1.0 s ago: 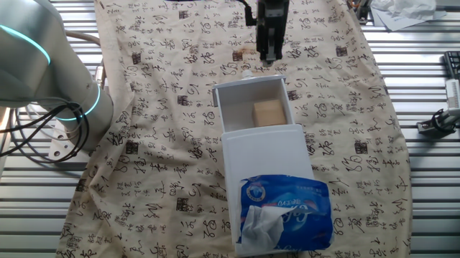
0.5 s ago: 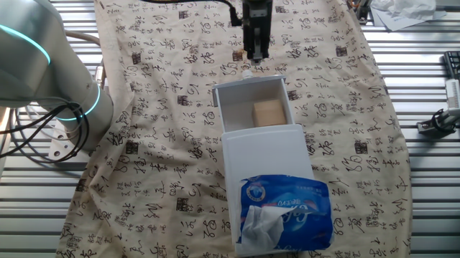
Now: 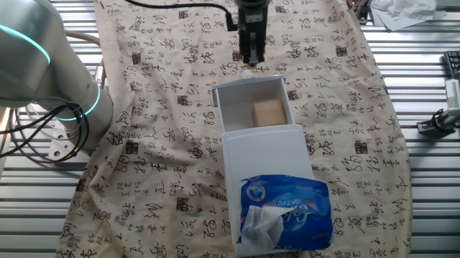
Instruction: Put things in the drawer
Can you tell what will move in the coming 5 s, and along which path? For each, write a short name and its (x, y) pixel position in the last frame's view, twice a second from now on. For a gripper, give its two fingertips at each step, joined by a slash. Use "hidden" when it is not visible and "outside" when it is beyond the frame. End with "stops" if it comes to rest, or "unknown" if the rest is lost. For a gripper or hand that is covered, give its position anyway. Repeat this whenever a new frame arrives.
gripper: (250, 66)/(250, 66) (248, 68)/(248, 68) (248, 69)/(248, 69) (248, 71)/(248, 71) (249, 72)/(249, 72) (249, 73)/(249, 73) (249, 74)/(249, 74) (250, 75)/(250, 75) (251, 77)/(251, 77) (252, 80)/(252, 80) (253, 83)/(253, 83)

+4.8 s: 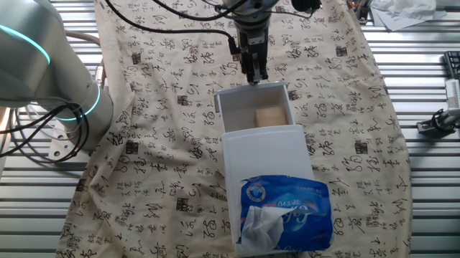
white plastic drawer: (260, 136) (261, 141) (262, 147) (263, 153) (264, 159) (265, 167) (267, 173) (268, 180) (268, 182) stops
wooden block: (271, 120) (272, 125) (273, 131) hidden hidden hidden hidden hidden hidden hidden hidden
gripper: (252, 81)/(252, 81) (253, 85)/(253, 85) (255, 89)/(255, 89) (255, 94)/(255, 94) (256, 101)/(256, 101) (256, 108)/(256, 108) (257, 114)/(257, 114) (256, 119)/(256, 119) (256, 123)/(256, 123) stops

